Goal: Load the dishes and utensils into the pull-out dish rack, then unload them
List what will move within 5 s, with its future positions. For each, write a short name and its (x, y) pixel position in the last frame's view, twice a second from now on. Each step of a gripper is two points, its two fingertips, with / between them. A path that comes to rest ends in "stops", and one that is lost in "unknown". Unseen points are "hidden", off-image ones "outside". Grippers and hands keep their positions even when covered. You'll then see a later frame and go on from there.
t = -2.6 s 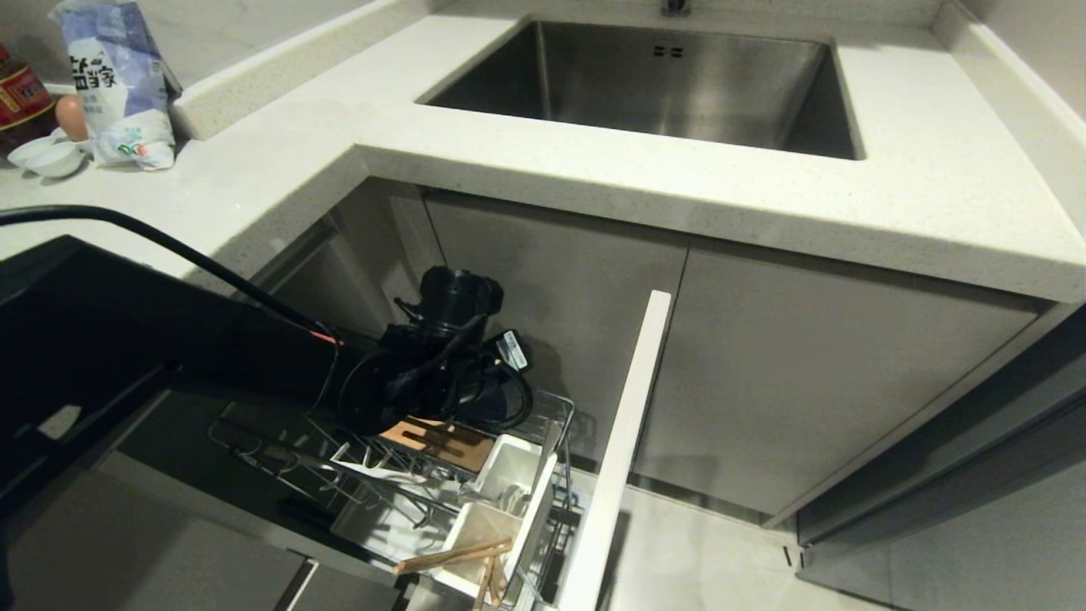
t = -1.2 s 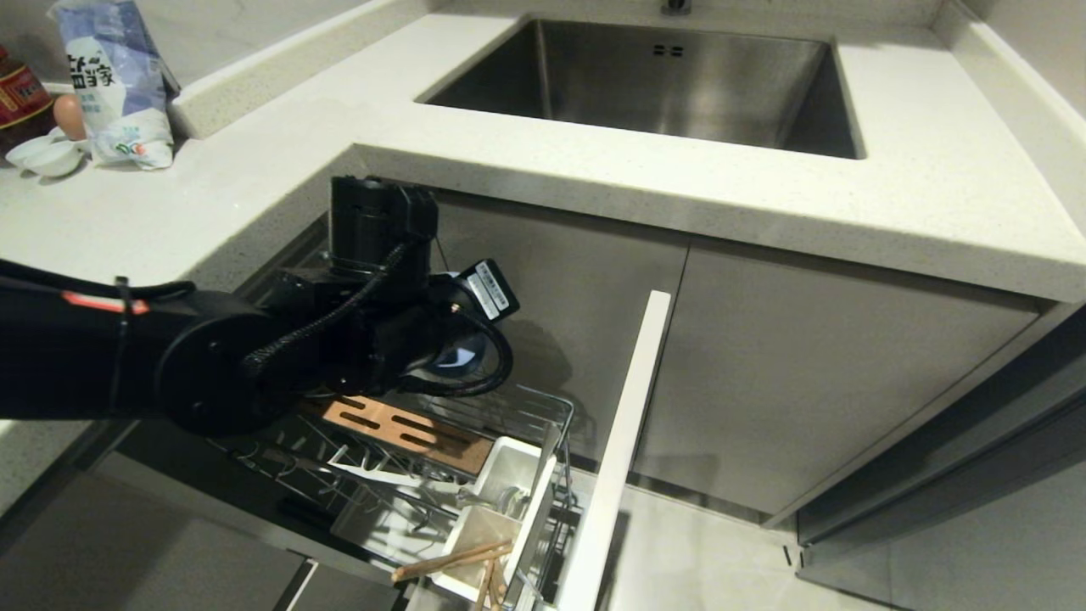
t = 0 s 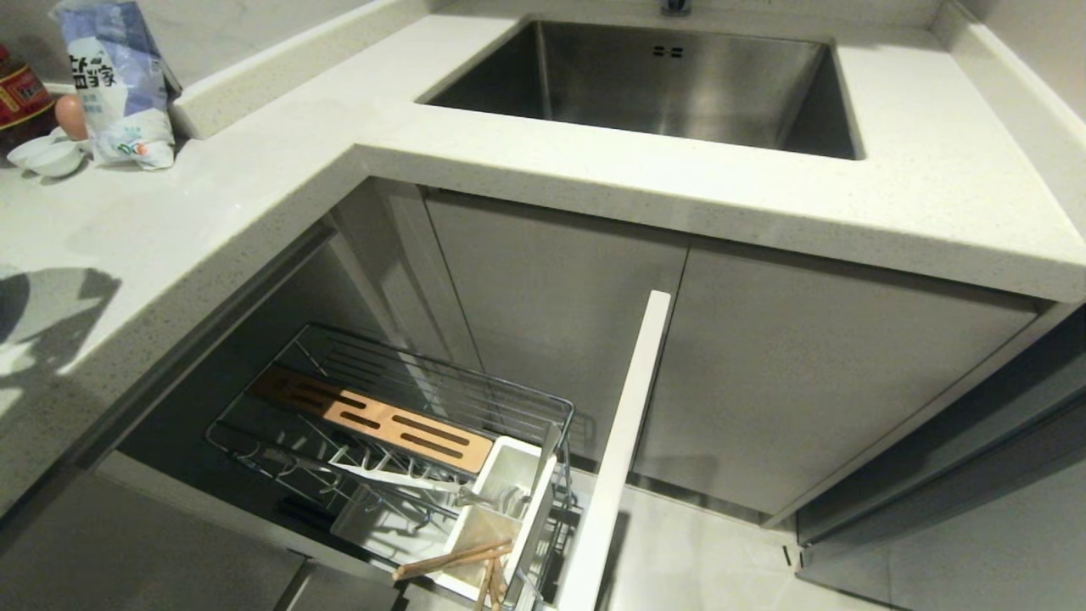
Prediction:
robot's left gripper: outside outside outside outside outside outside outside outside outside outside (239, 244)/(240, 244)

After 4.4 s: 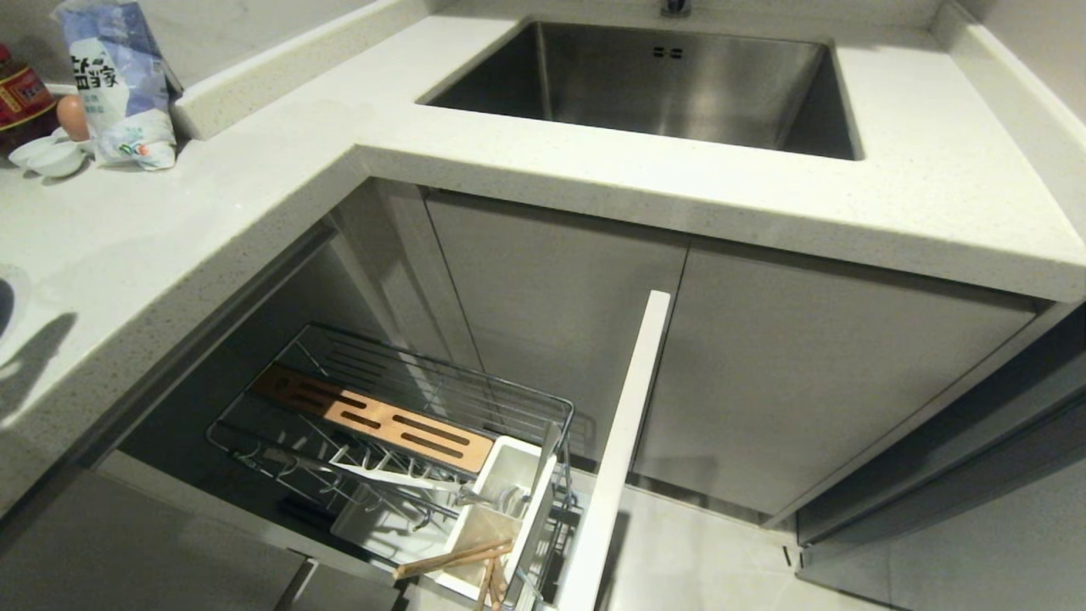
metal spoon: (470, 496) (470, 496) (470, 496) (470, 496) (470, 496) (470, 496) (470, 496) (470, 496) (471, 495) (472, 492) (459, 473)
robot's left gripper: outside (194, 205)/(196, 204) (361, 390)/(363, 390) (387, 493)/(439, 518) (407, 490)/(483, 523) (422, 476)/(502, 500) (424, 473)/(507, 495) (446, 477)/(487, 488) (469, 485)/(472, 486) (473, 482)/(476, 483) (444, 457)/(447, 458)

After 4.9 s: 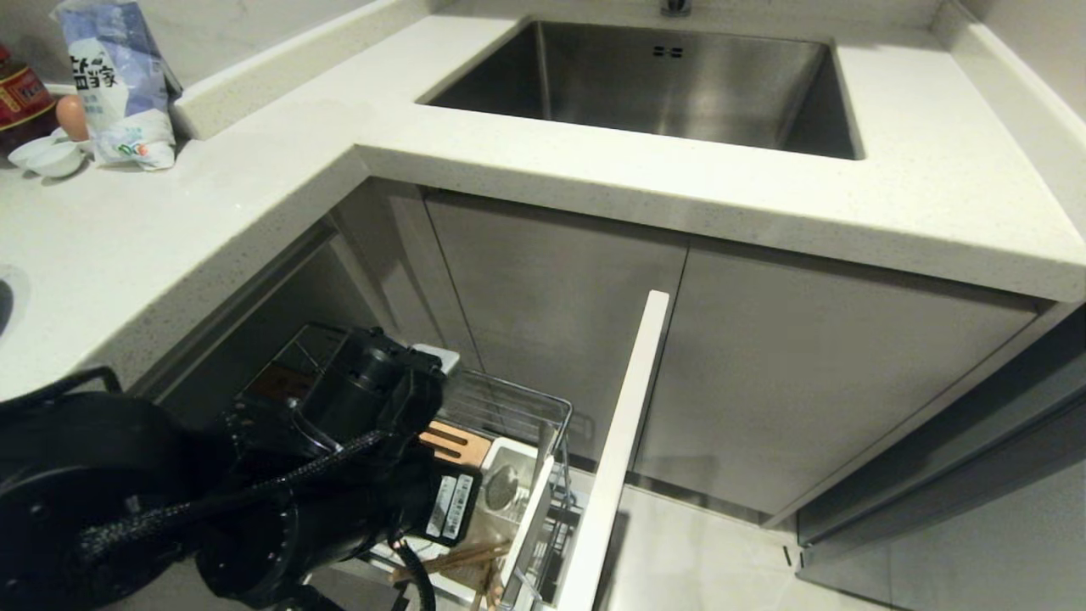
metal spoon: (465, 487) (441, 433) (389, 331) (319, 207) hidden hidden hidden hidden hidden hidden hidden
robot's left gripper: (452, 467)/(455, 468) (422, 444)/(426, 446) (341, 322)/(346, 322) (46, 61)/(51, 58) outside stops

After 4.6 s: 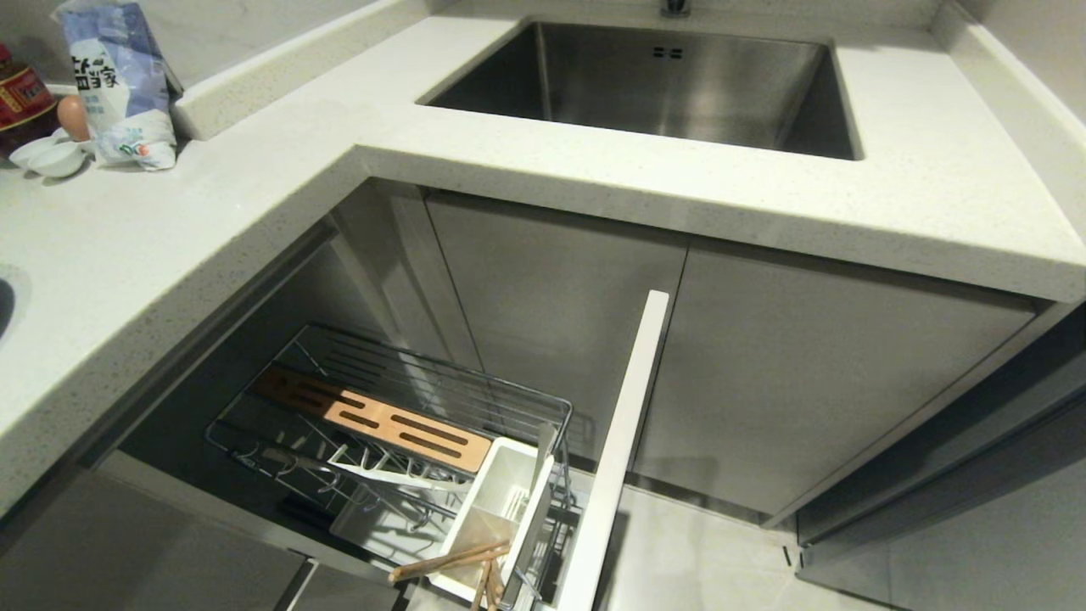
robot's left gripper: outside outside outside outside outside outside outside outside (178, 184)/(180, 183) (323, 426)/(350, 434) (331, 511)/(403, 538)

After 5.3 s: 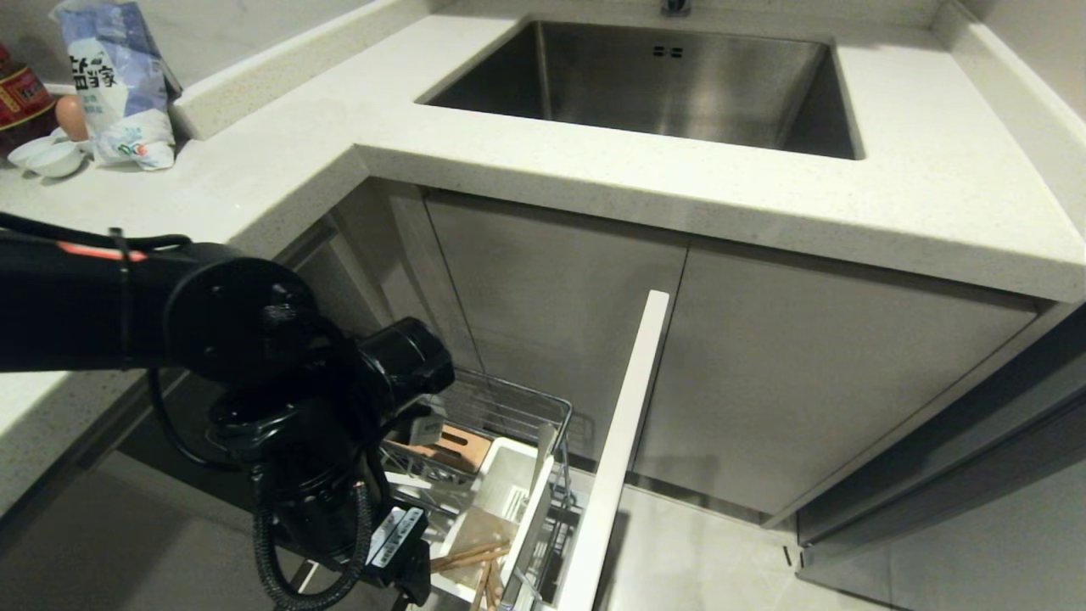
wooden chopstick: (450, 558) (450, 558) (450, 558) (454, 558) (445, 558) (400, 550) (317, 525) (156, 297) hidden hidden hidden
robot's left gripper: (340, 561)/(423, 595) (375, 579)/(463, 605) (389, 586)/(450, 603) (435, 595)/(441, 596) (420, 600)/(427, 601) (372, 596)/(379, 599) outside outside outside stops

